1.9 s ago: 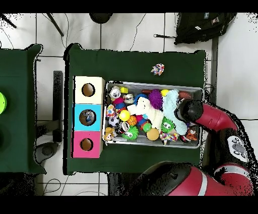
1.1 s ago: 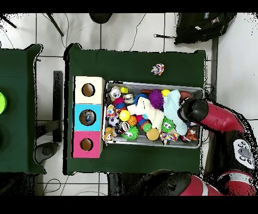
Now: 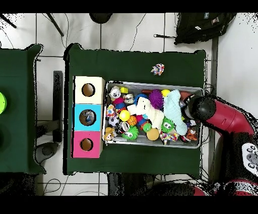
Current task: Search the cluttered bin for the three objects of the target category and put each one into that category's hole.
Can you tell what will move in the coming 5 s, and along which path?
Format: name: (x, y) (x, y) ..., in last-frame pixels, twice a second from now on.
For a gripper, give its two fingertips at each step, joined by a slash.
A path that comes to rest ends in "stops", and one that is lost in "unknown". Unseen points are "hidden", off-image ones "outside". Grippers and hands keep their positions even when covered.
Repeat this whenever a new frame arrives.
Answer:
gripper: (194, 102)/(198, 107) (192, 101)/(198, 108) (187, 99)/(192, 106) (178, 99)/(182, 106) (174, 102)/(178, 109) (178, 106)/(181, 113) (188, 107)/(192, 114) (194, 107)/(197, 115) stops

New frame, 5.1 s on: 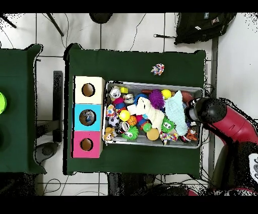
gripper: (195, 106)/(199, 114) (195, 106)/(199, 114) (195, 106)/(199, 114) (195, 107)/(198, 115) (193, 108)/(197, 116) (186, 111)/(190, 118) (185, 113)/(189, 119) (191, 111)/(194, 118) (197, 111)/(201, 118) (200, 106)/(204, 114) (199, 104)/(202, 111)

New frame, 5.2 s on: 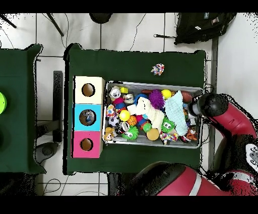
gripper: (198, 103)/(201, 111) (198, 101)/(200, 109) (197, 100)/(199, 108) (193, 98)/(195, 105) (187, 99)/(190, 106) (186, 101)/(189, 108) (185, 107)/(187, 114) (186, 111)/(188, 118) stops

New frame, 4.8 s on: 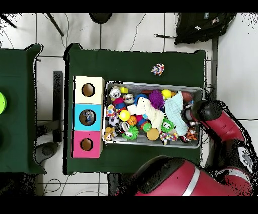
gripper: (186, 113)/(188, 120) (188, 109)/(190, 116) (188, 106)/(190, 113) (188, 105)/(190, 112) (188, 105)/(190, 112) (188, 105)/(191, 112) (195, 102)/(199, 109) (212, 97)/(216, 104) (211, 96)/(215, 103) (211, 96)/(214, 103) (214, 98)/(218, 105)

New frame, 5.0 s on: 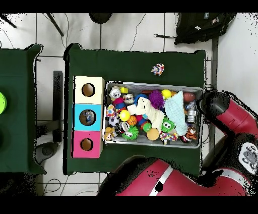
gripper: (215, 98)/(218, 106) (219, 97)/(222, 105) (215, 97)/(217, 105) (208, 96)/(210, 104) (203, 93)/(205, 101) (201, 93)/(204, 101) (200, 95)/(203, 103) (196, 102)/(198, 109) (193, 106)/(196, 113) (193, 106)/(195, 113) (189, 107)/(192, 114)

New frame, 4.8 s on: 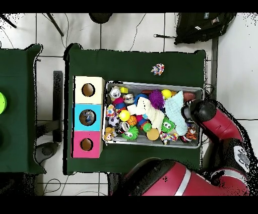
gripper: (191, 107)/(194, 114) (188, 107)/(191, 114) (189, 107)/(191, 112) (190, 108)/(191, 111) (190, 107)/(191, 110) (188, 105)/(189, 106) (186, 99)/(186, 99) (188, 95)/(188, 95) (195, 95)/(196, 97) (200, 98)/(203, 105) (200, 100)/(203, 108)

